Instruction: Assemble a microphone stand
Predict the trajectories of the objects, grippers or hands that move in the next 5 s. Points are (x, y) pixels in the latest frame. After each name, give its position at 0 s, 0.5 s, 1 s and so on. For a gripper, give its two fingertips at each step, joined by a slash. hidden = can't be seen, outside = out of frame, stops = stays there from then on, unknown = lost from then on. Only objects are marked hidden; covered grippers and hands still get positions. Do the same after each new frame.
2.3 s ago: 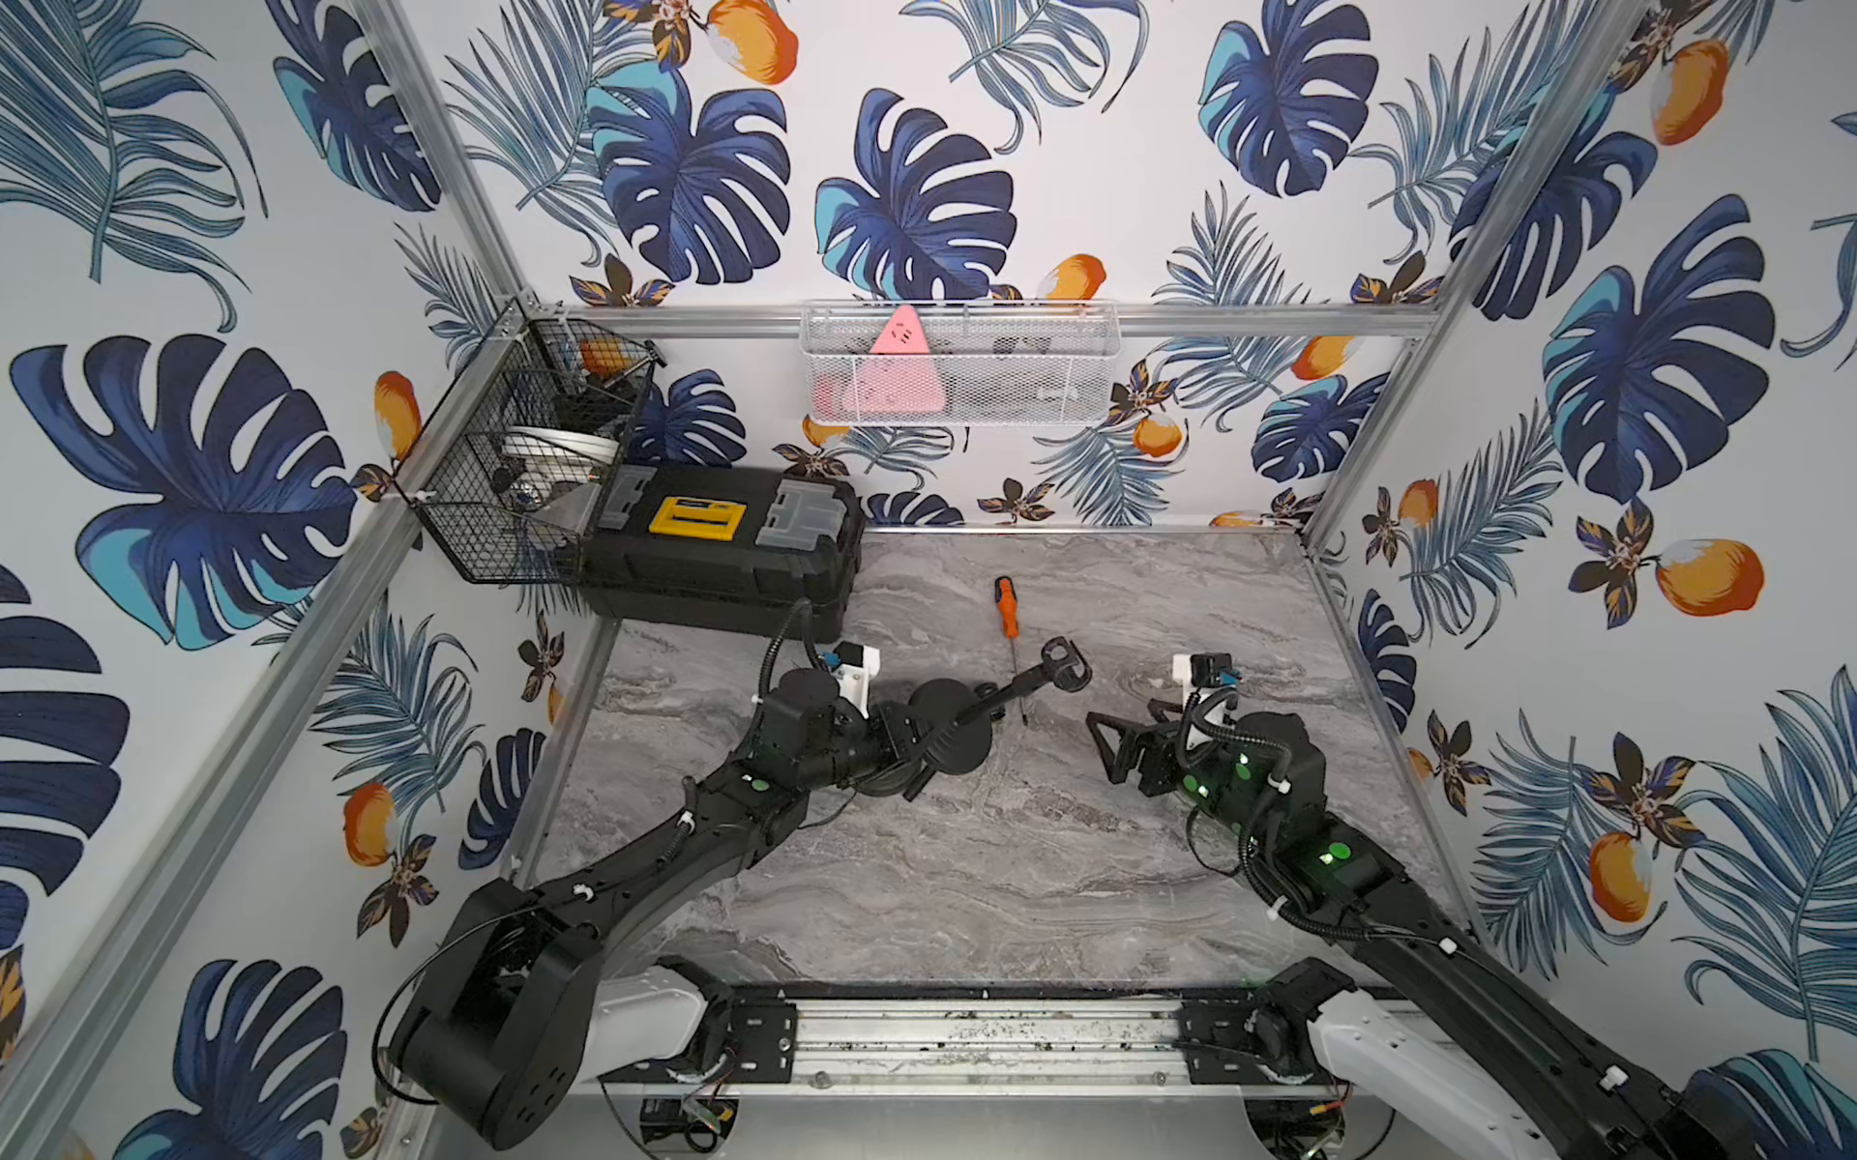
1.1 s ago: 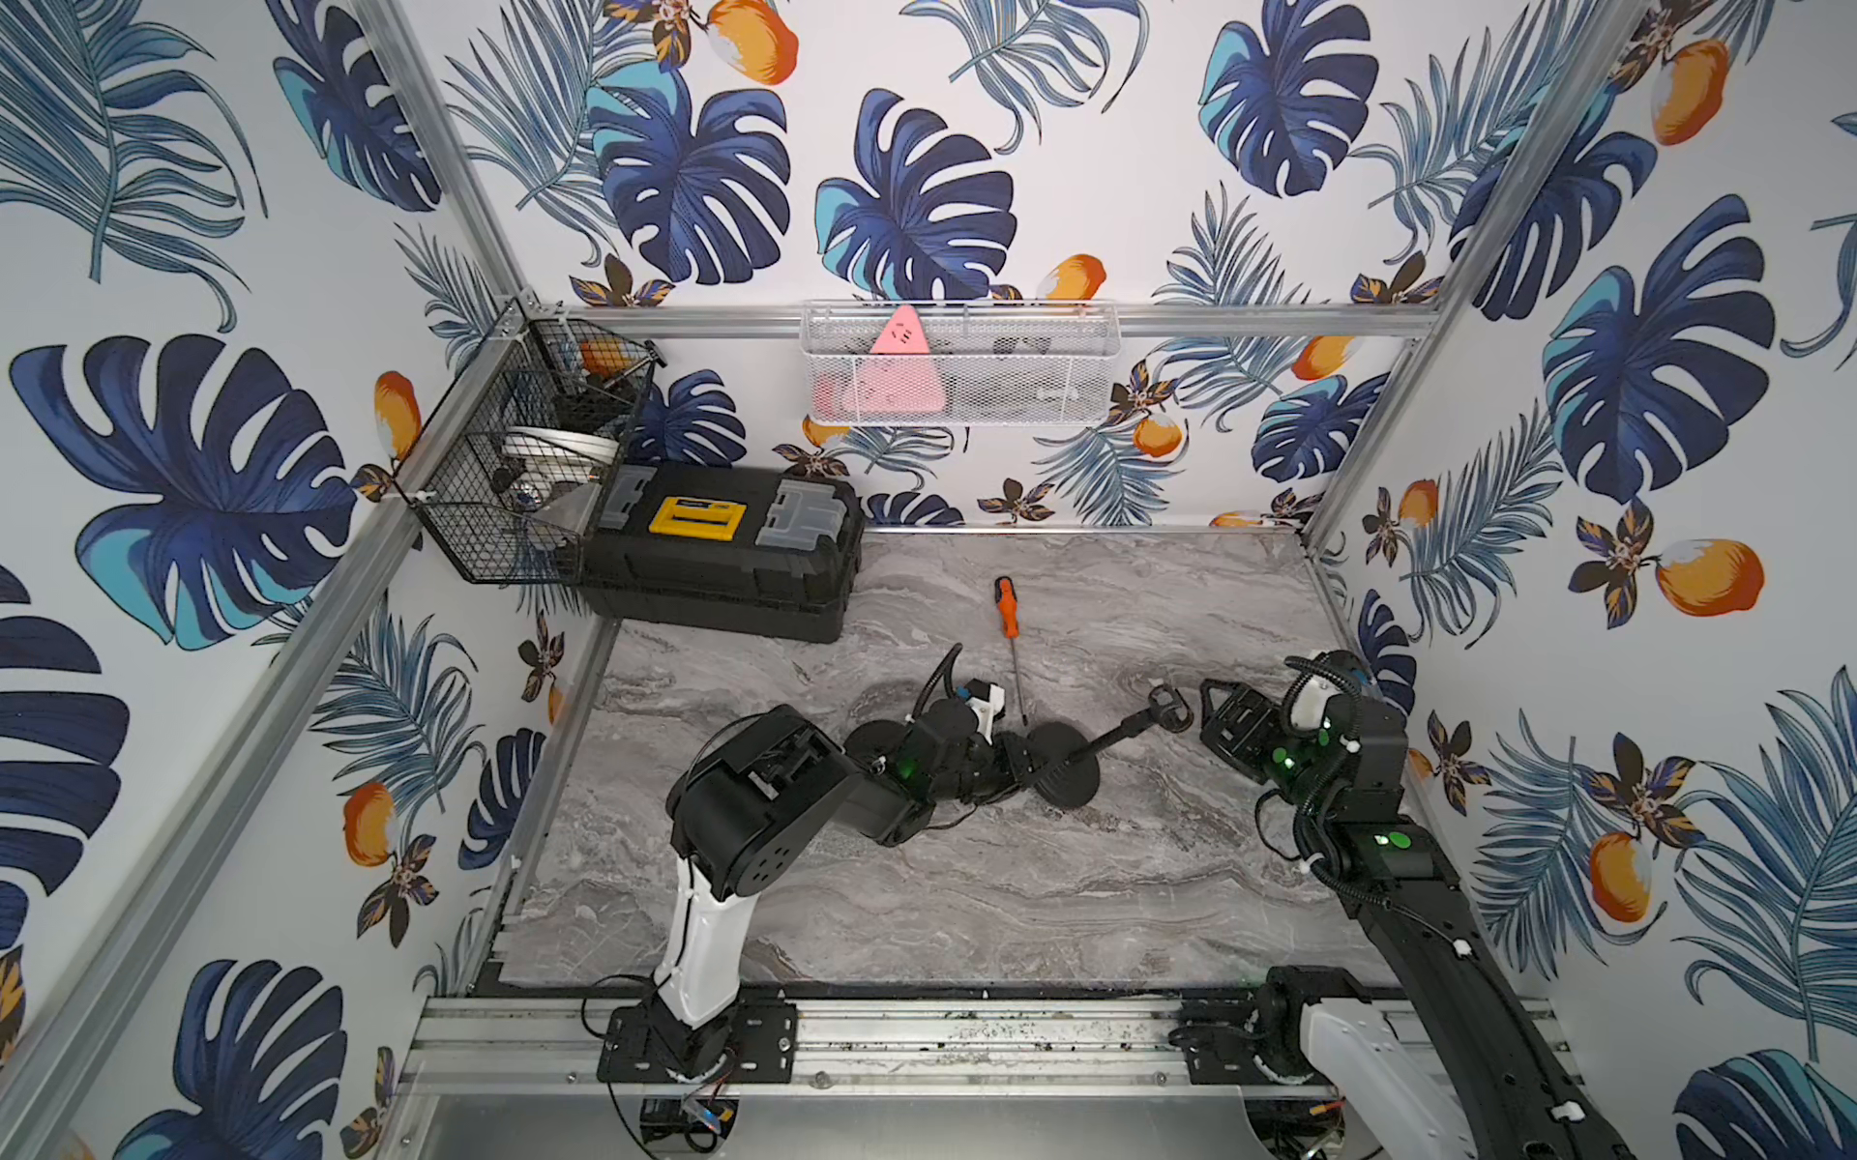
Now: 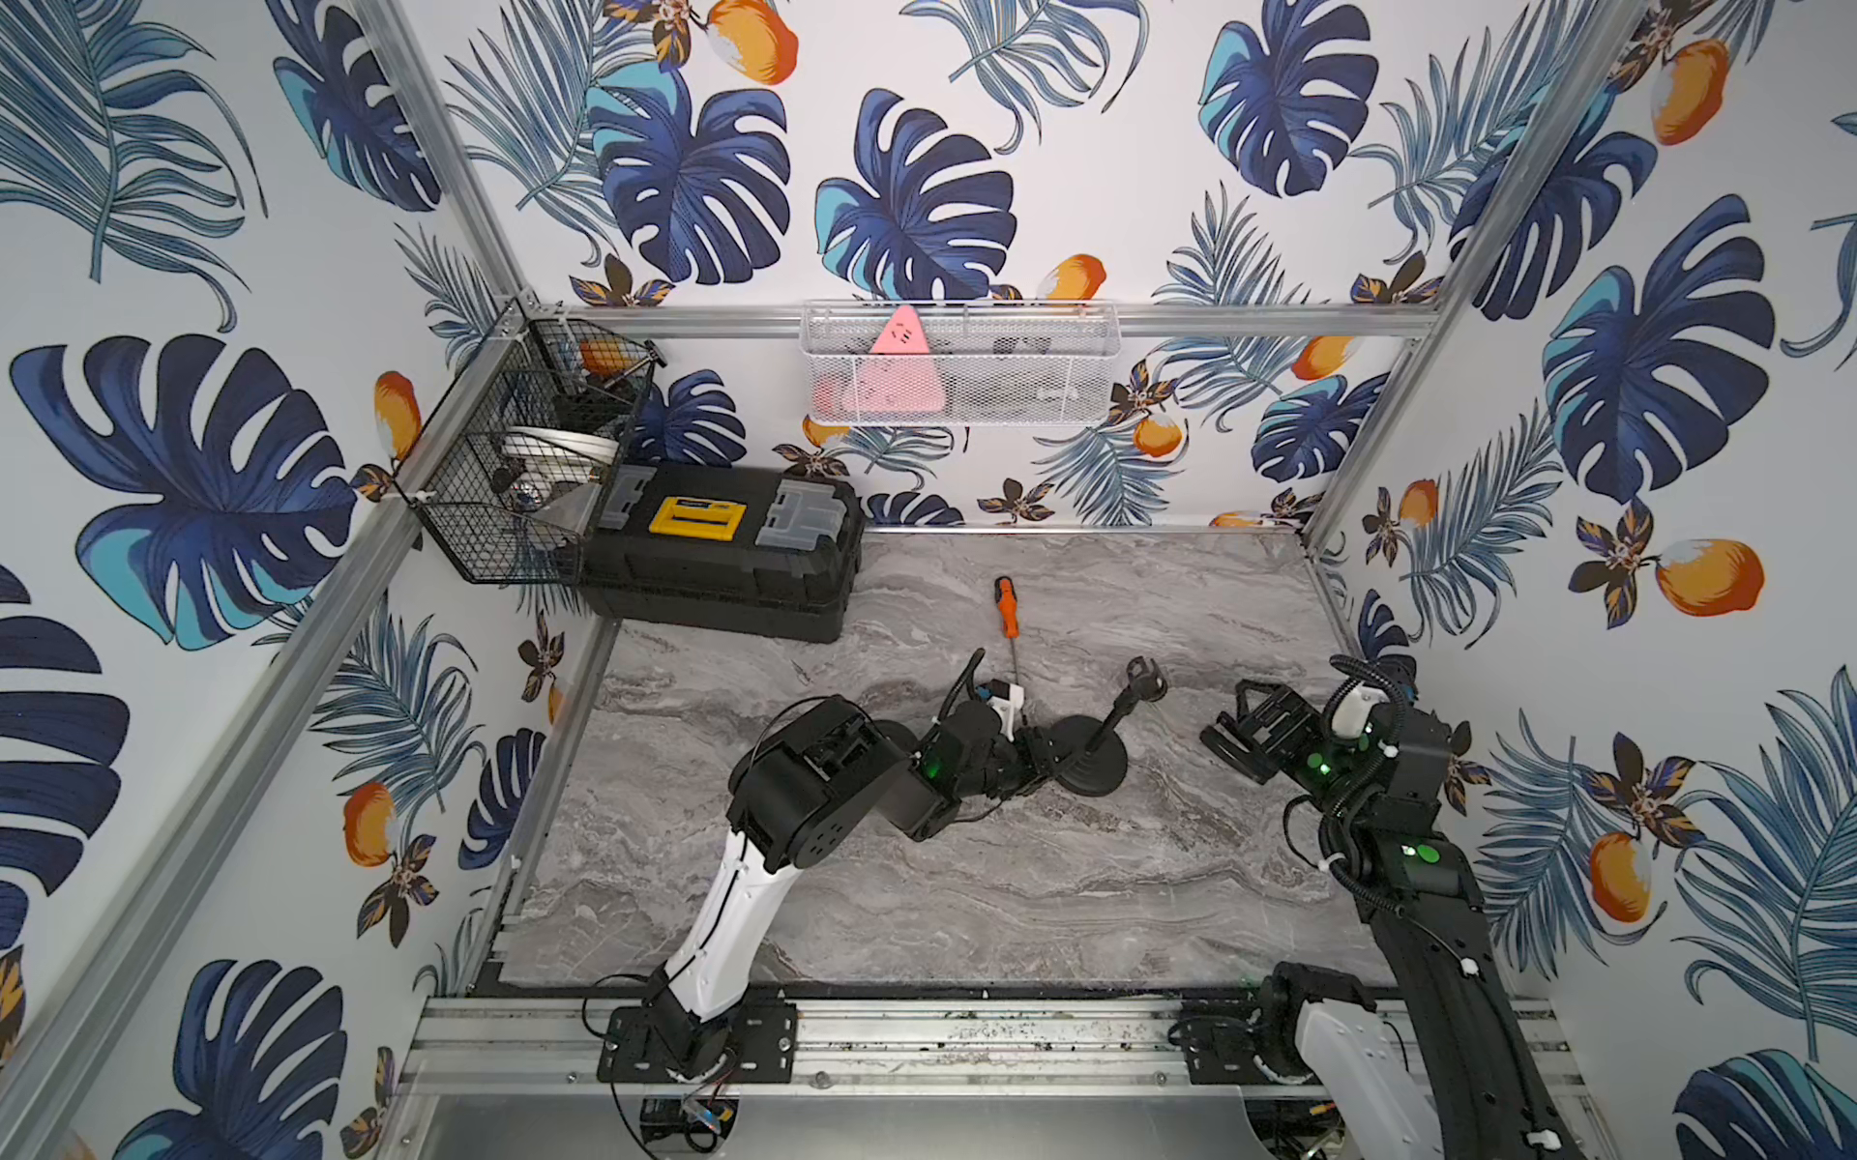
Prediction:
black assembled microphone stand: (1100, 734) (1088, 740) (1082, 742) (1082, 741) (1082, 736) (1082, 732) (1065, 691) (1056, 673) stops
robot's left gripper: (1067, 761)/(1082, 751) (1040, 770)/(1068, 756) (983, 784)/(1019, 772) (923, 765)/(969, 764) (903, 768)/(951, 769) (894, 771)/(942, 770) (884, 768)/(934, 766) (877, 771)/(929, 768) (885, 748)/(947, 759) (805, 743)/(875, 747) (807, 756)/(873, 750)
robot's right gripper: (1243, 684)/(1292, 726) (1238, 691)/(1287, 733) (1208, 727)/(1246, 765) (1135, 793)/(1152, 806) (1099, 815)/(1100, 816) (1080, 809)/(1080, 809) (1079, 749)/(1079, 750) (1084, 708)/(1084, 708) (1131, 699)/(1172, 721) (1061, 748)/(1096, 765) (986, 736)/(1017, 757)

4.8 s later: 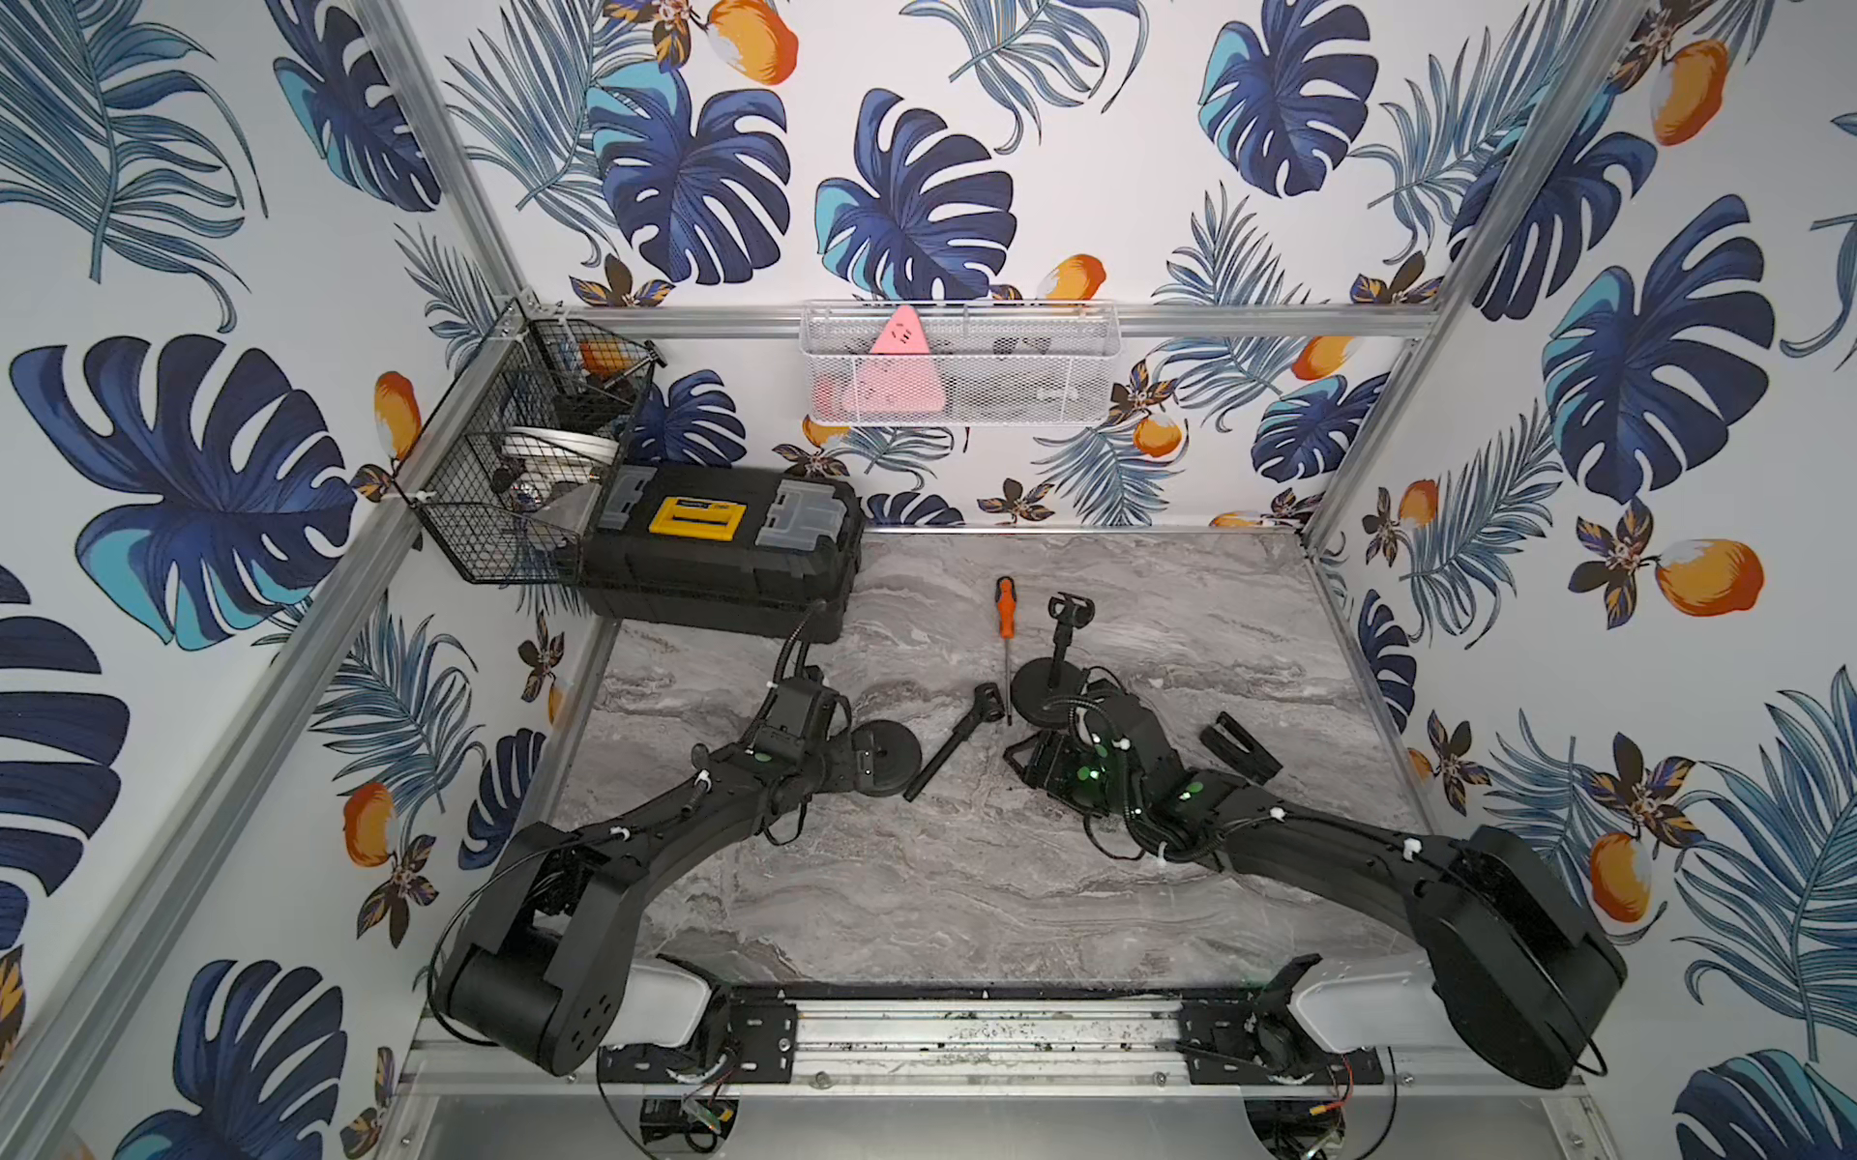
round black stand base: (882, 757) (882, 757) (882, 757) (882, 757) (882, 757) (882, 757) (882, 757) (885, 754) (908, 763) (975, 812) (975, 816)
black rod with microphone clip: (957, 737) (957, 737) (955, 739) (955, 745) (998, 768) (1027, 780) (1033, 777) (1036, 777) (1043, 776) (1062, 771) (1045, 748)
robot's left gripper: (801, 758)/(868, 754) (815, 761)/(879, 754) (815, 760)/(879, 751) (814, 757)/(878, 748) (823, 739)/(876, 736) (830, 740)/(880, 739) (831, 748)/(877, 748) (840, 747)/(884, 748) (869, 746)/(900, 750) (939, 789)/(973, 801) (932, 755)/(979, 784)
robot's right gripper: (1007, 751)/(1038, 770) (963, 726)/(990, 747) (946, 720)/(965, 737) (955, 725)/(965, 733) (1000, 740)/(1012, 744) (1027, 749)/(1041, 753) (1031, 746)/(1045, 749) (1034, 747)/(1048, 749) (1038, 747)/(1052, 748) (1057, 743)/(1072, 739) (1029, 730)/(1042, 721)

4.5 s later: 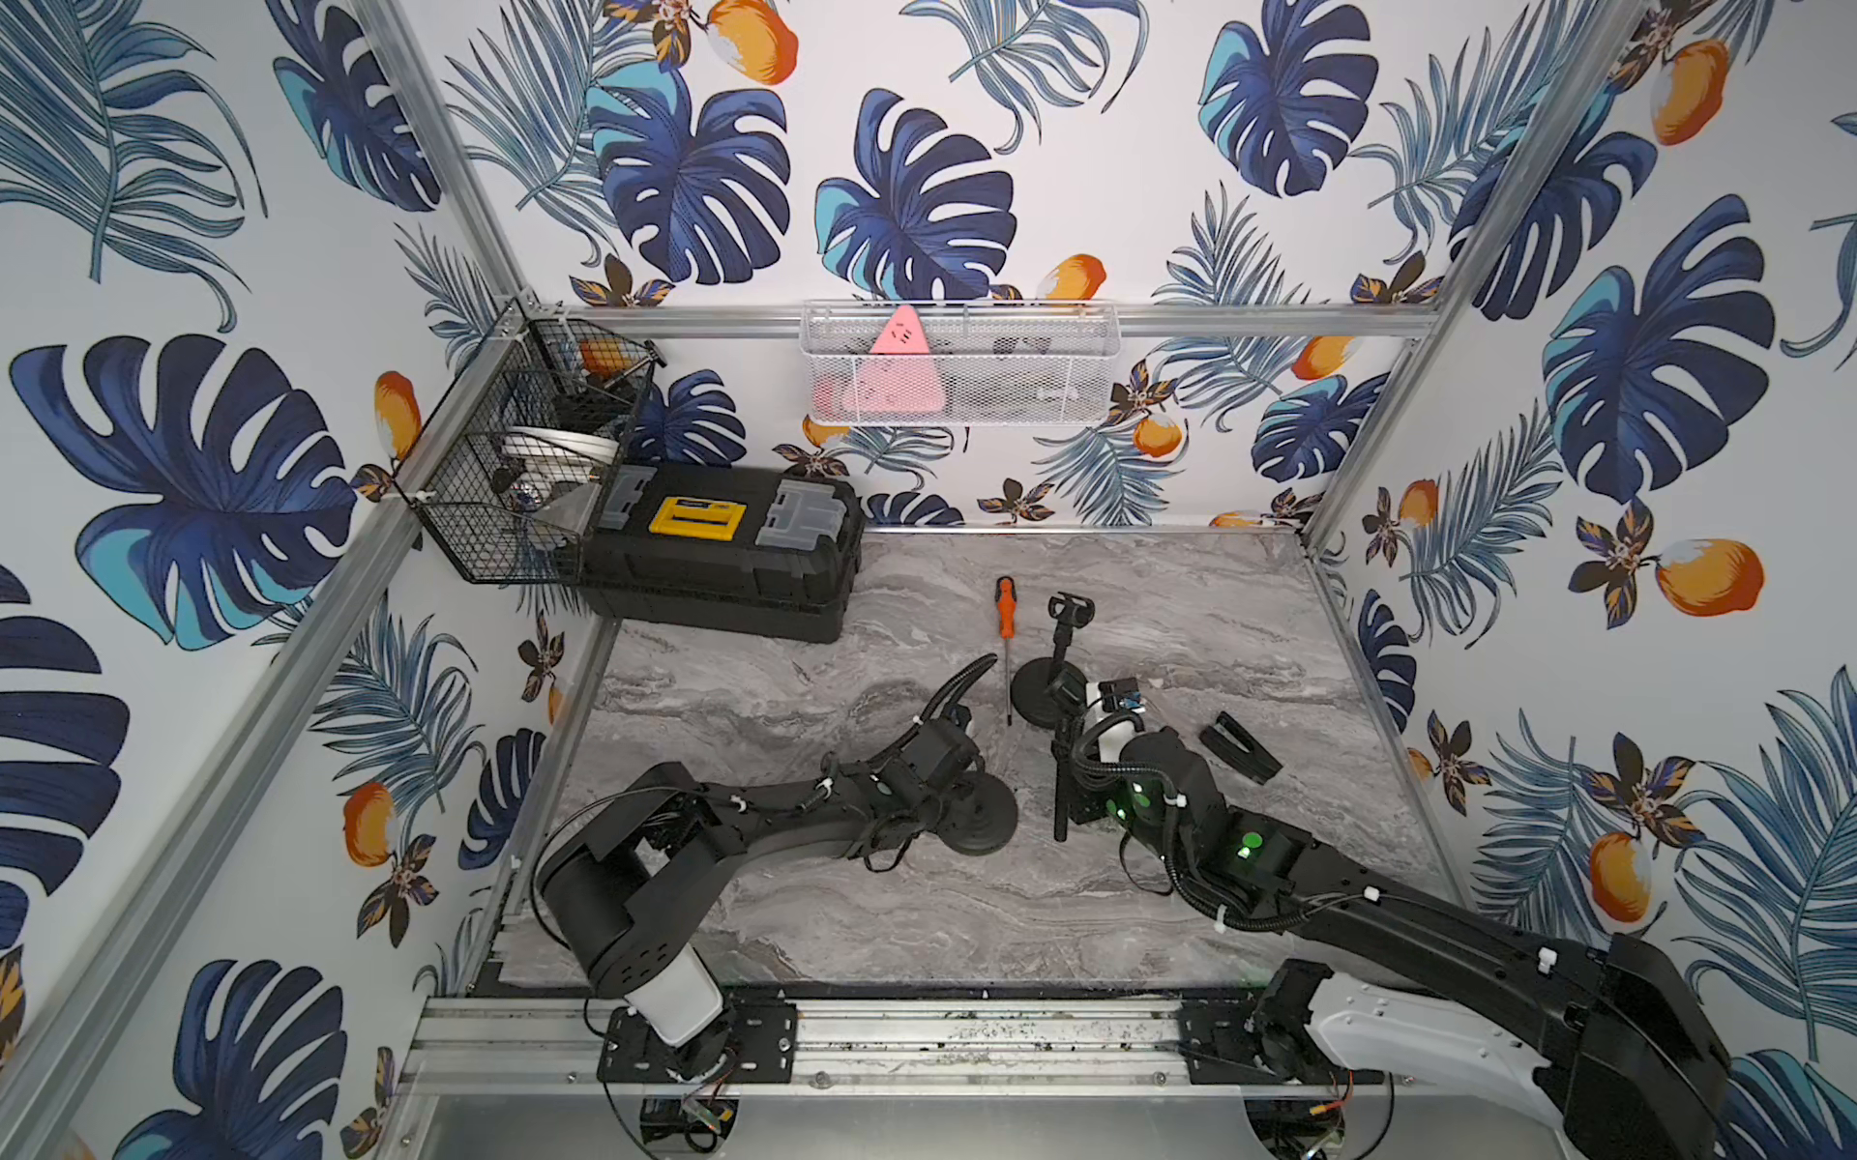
black rod with microphone clip: (1062, 771) (1045, 748) (1028, 725) (1018, 722) (1014, 723) (1010, 725) (1010, 725) (995, 731) (1002, 741) stops
robot's left gripper: (939, 789)/(973, 801) (932, 755)/(979, 784) (984, 744)/(1016, 783) (1007, 755)/(1029, 786) (1013, 759)/(1022, 771) (1010, 752)/(1018, 763) (1008, 755)/(1017, 765) (997, 761)/(1005, 773) (1004, 778)/(1012, 789) (1009, 782)/(1017, 793) (1014, 791)/(1021, 802)
robot's right gripper: (1057, 743)/(1072, 739) (1029, 730)/(1042, 721) (1018, 705)/(1026, 693) (1017, 726)/(1023, 712) (1014, 728)/(1020, 714) (1021, 723)/(1042, 687) (1022, 728)/(1046, 693) (1023, 734)/(1045, 700) (1016, 757)/(1030, 727) (1011, 759)/(1021, 733) (1012, 751)/(1016, 738)

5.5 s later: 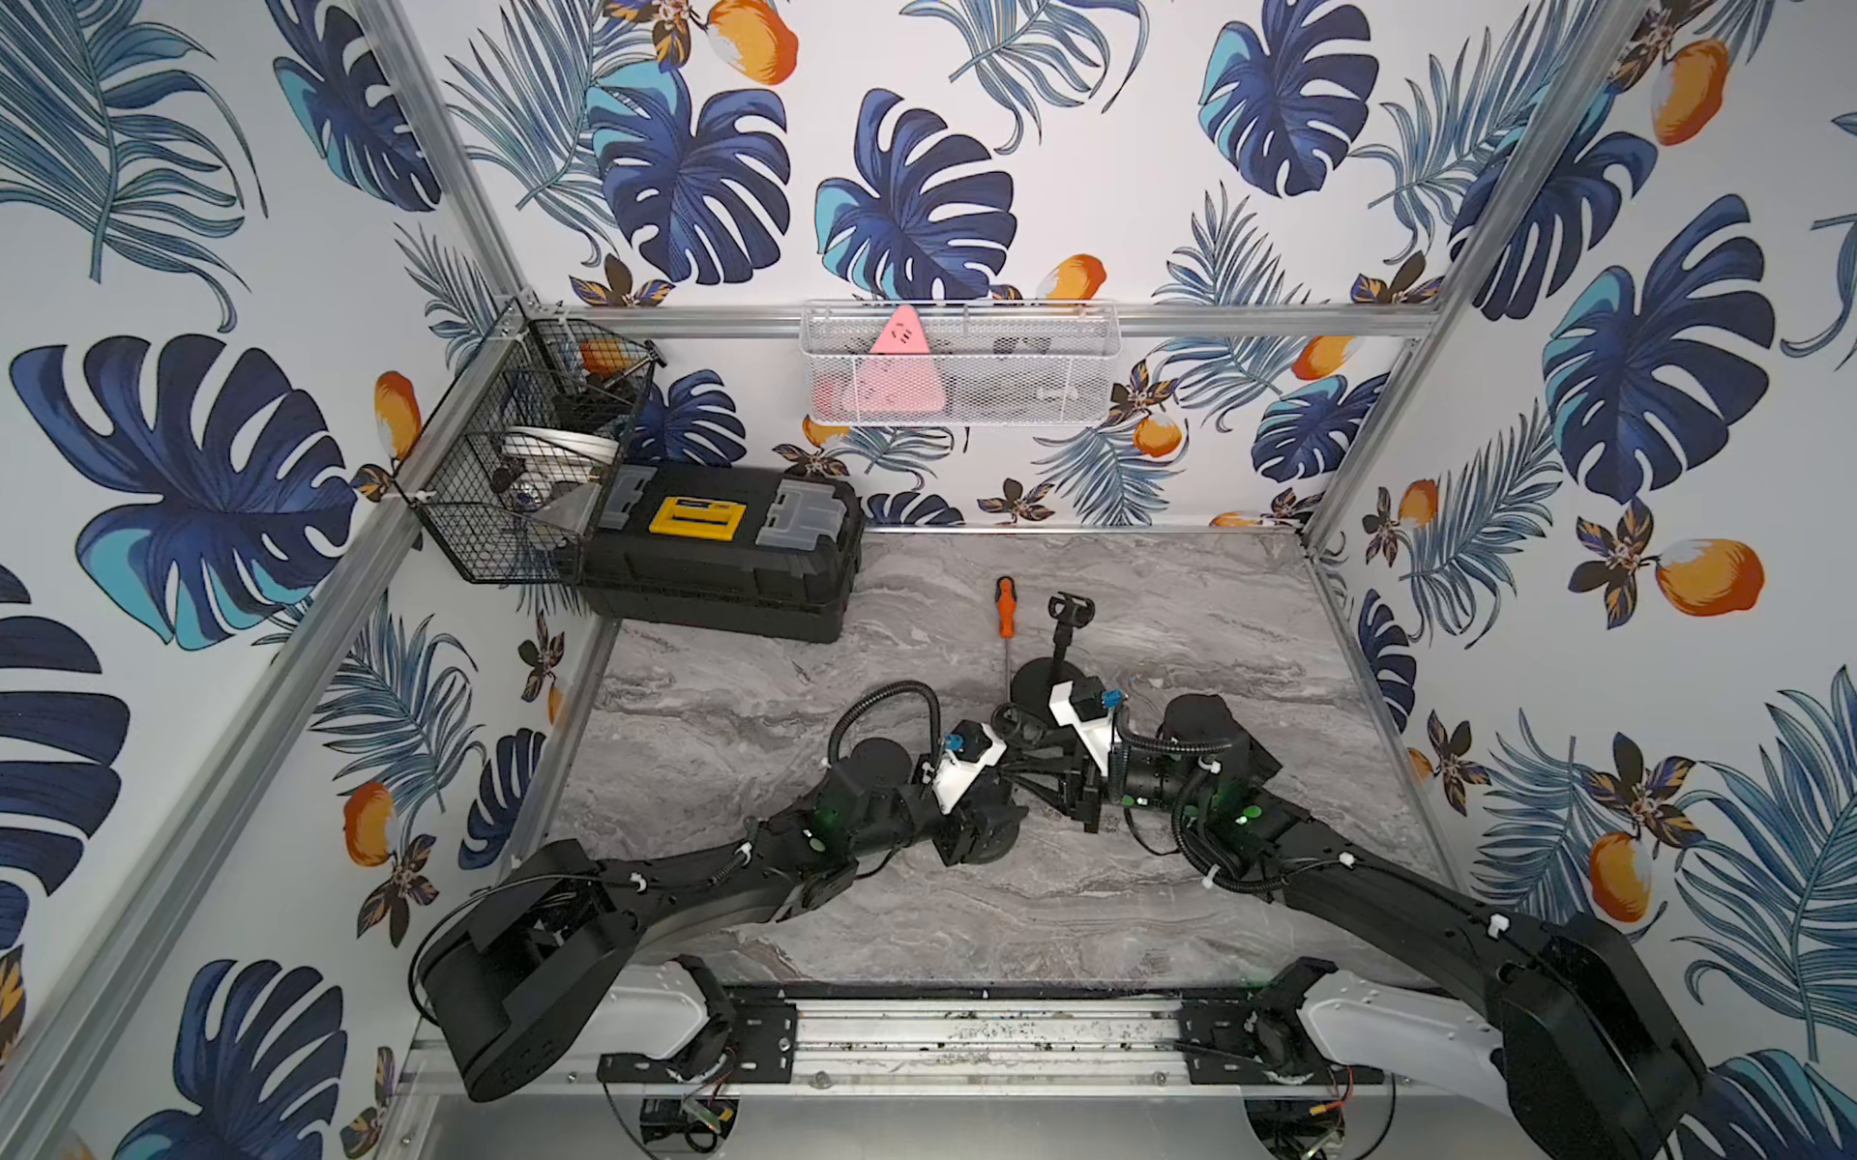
robot's left gripper: (1002, 773)/(1026, 812) (972, 762)/(1000, 797) (953, 768)/(980, 797) (958, 769)/(983, 798) (961, 770)/(985, 797) (963, 771)/(985, 797) (965, 770)/(987, 795) (966, 771)/(986, 796) (959, 775)/(979, 800) (950, 777)/(974, 801) (948, 801)/(972, 826)

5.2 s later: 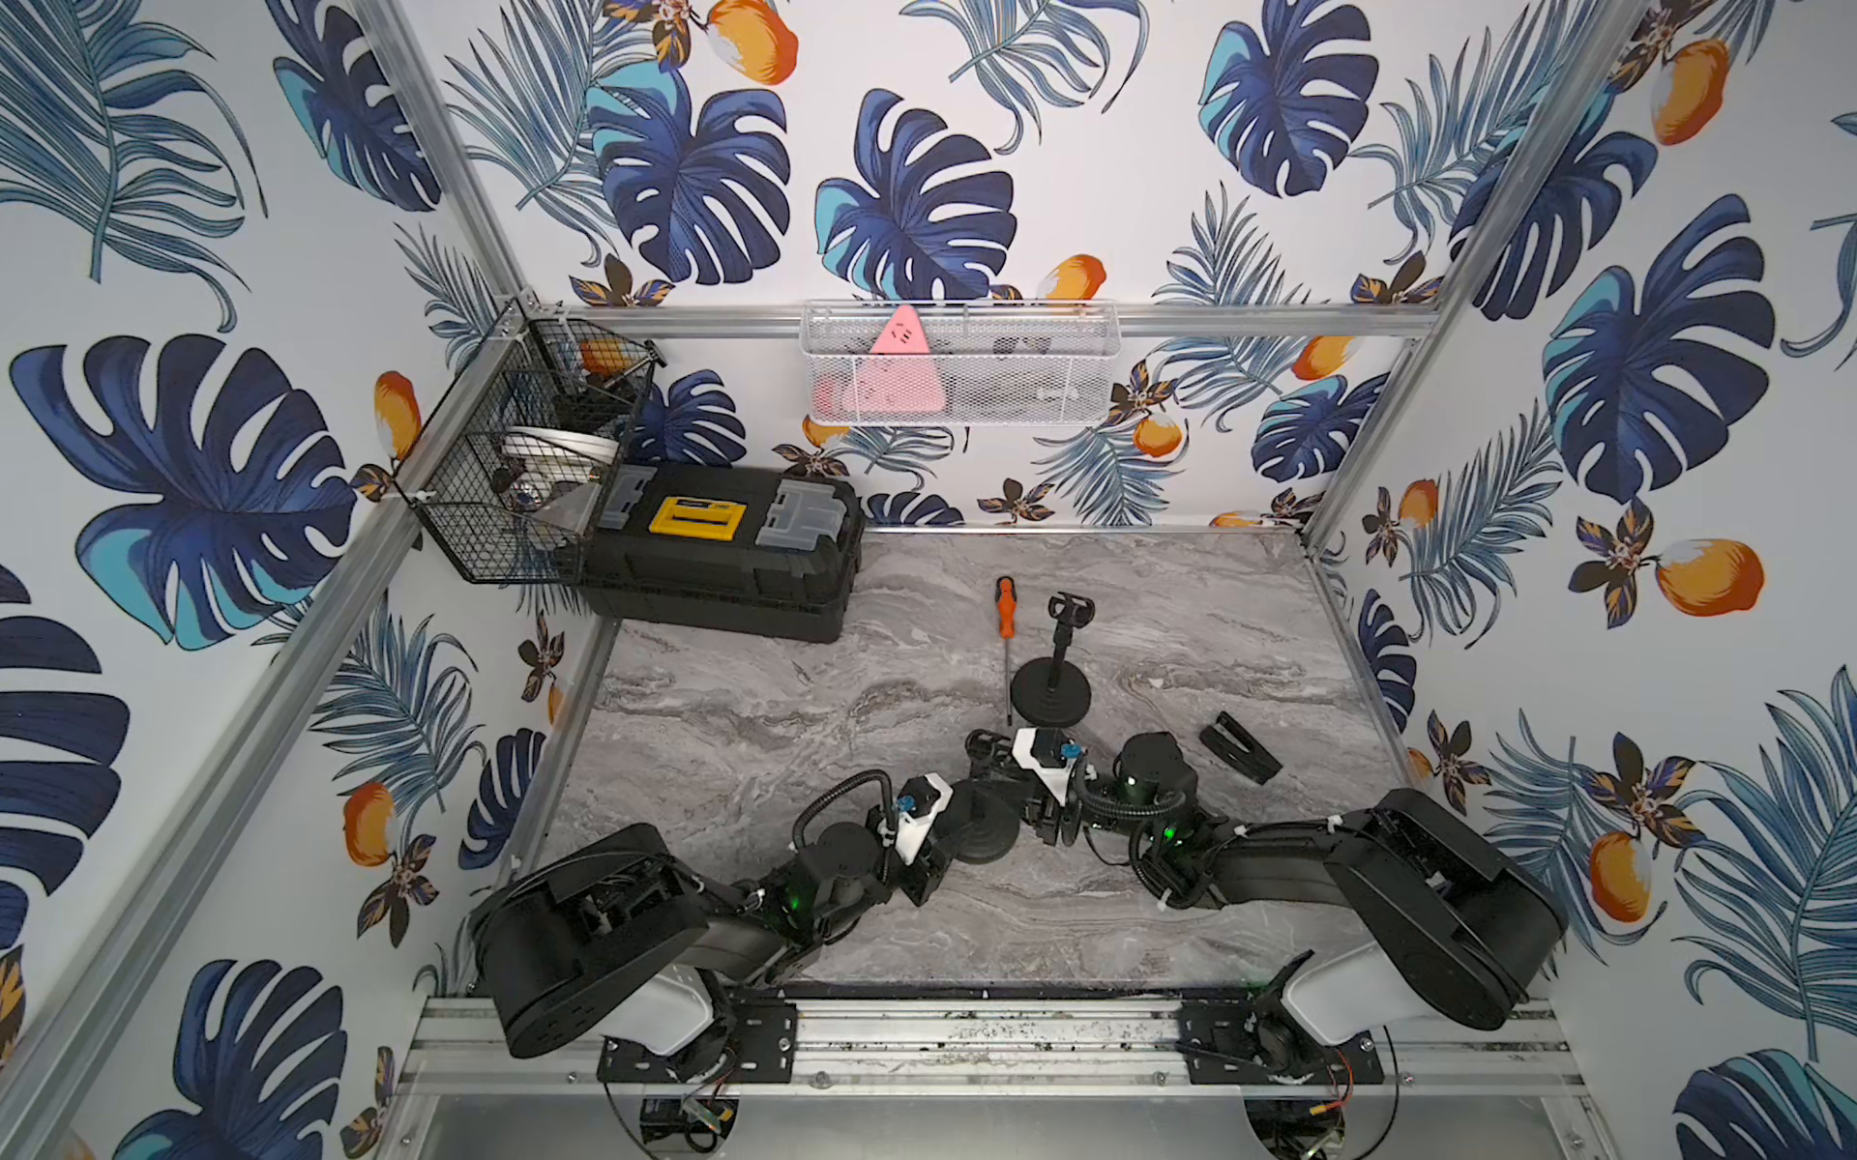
robot's left gripper: (948, 802)/(973, 829) (964, 800)/(986, 825) (958, 780)/(980, 806) (972, 788)/(987, 813) (979, 789)/(990, 808) (985, 794)/(991, 804) (985, 793)/(990, 804) (986, 793)/(992, 804) (989, 793)/(994, 804) stops
robot's right gripper: (975, 779)/(980, 763) (977, 781)/(982, 764) (978, 781)/(983, 765) (976, 782)/(981, 766) (975, 783)/(980, 766) (975, 780)/(980, 763) (984, 797)/(997, 761) (1023, 779)/(1038, 744) (1010, 794)/(1018, 755) (1002, 793)/(1009, 757) (997, 781)/(1003, 752)

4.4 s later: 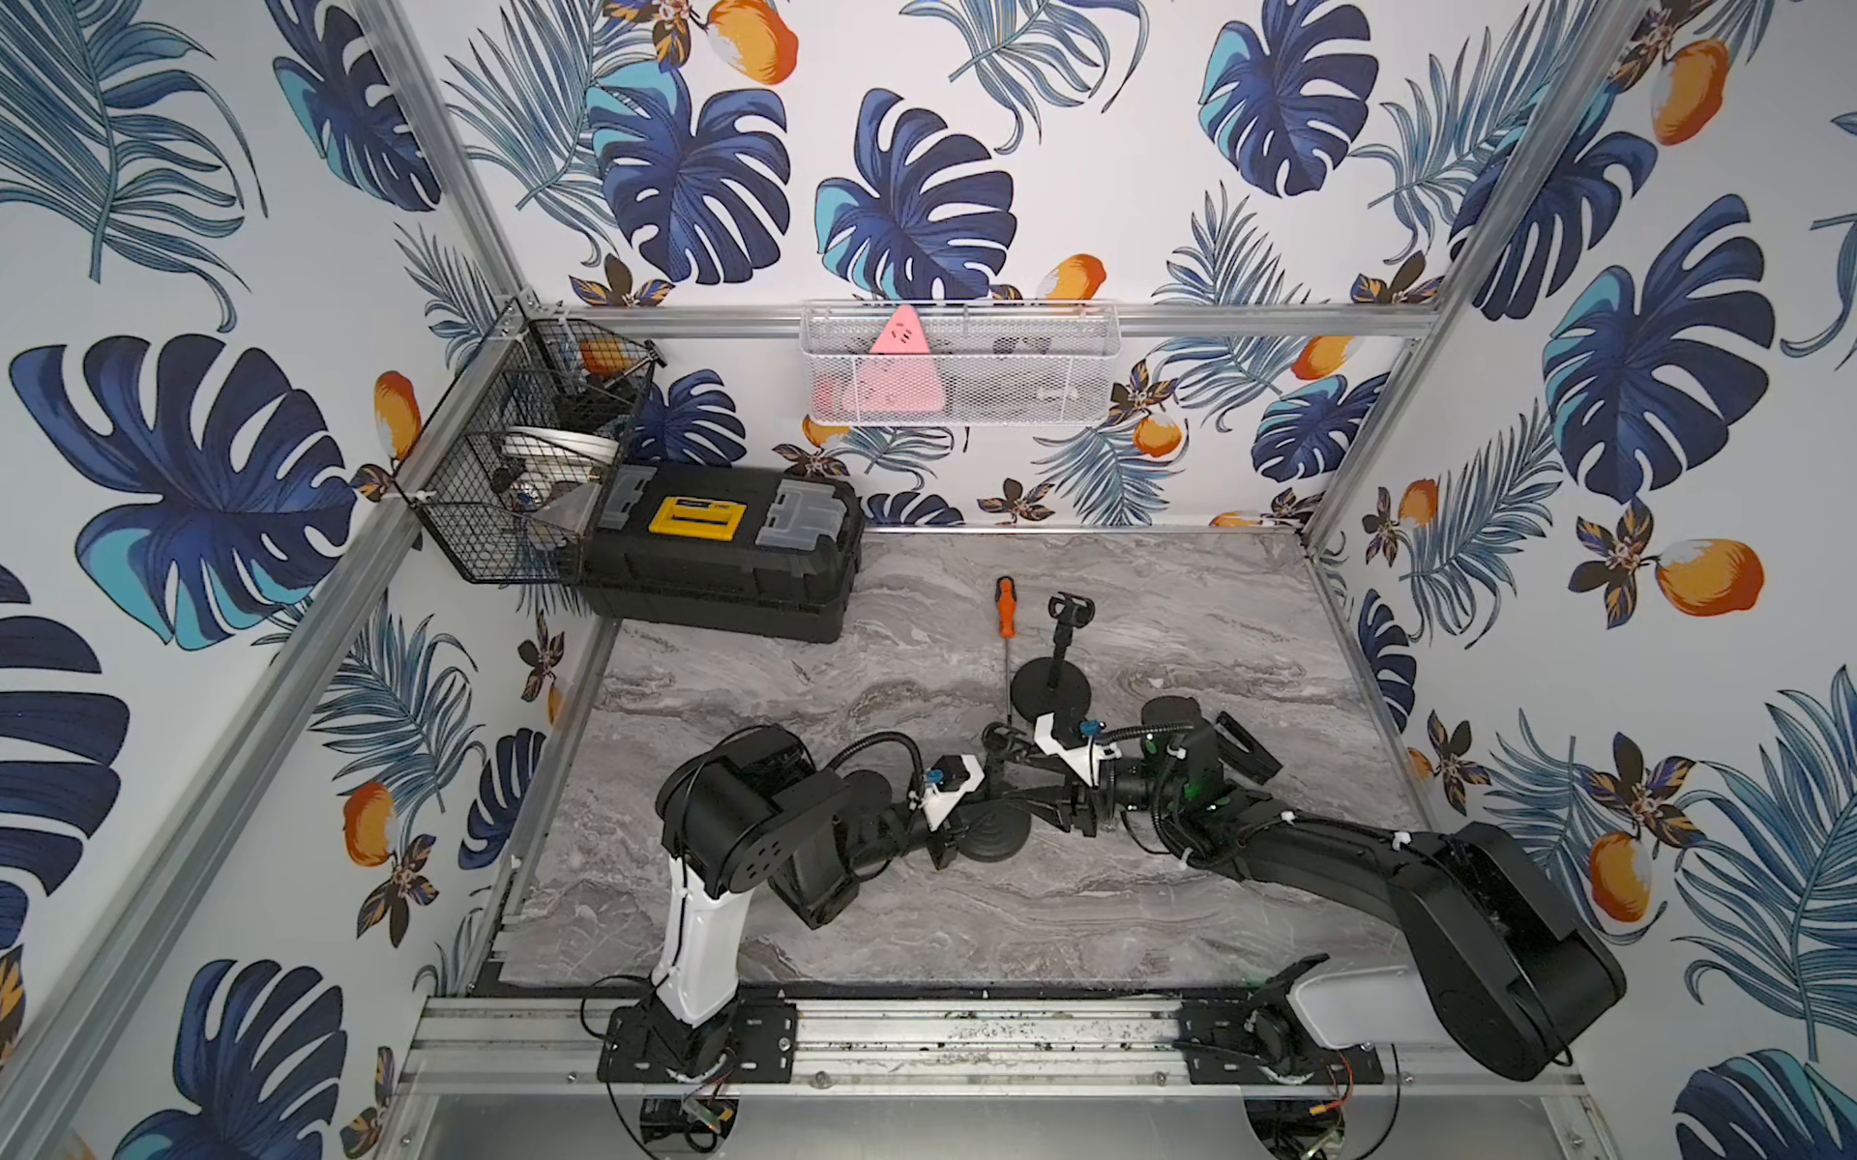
robot's right gripper: (1004, 794)/(1011, 758) (997, 786)/(1005, 754) (996, 772)/(998, 761) (991, 783)/(995, 768) (986, 784)/(996, 771) (996, 774)/(1008, 763) (989, 772)/(1002, 762) (1020, 793)/(1049, 762) (1010, 821)/(1021, 785) (1004, 808)/(1012, 779) (1004, 802)/(1011, 774)

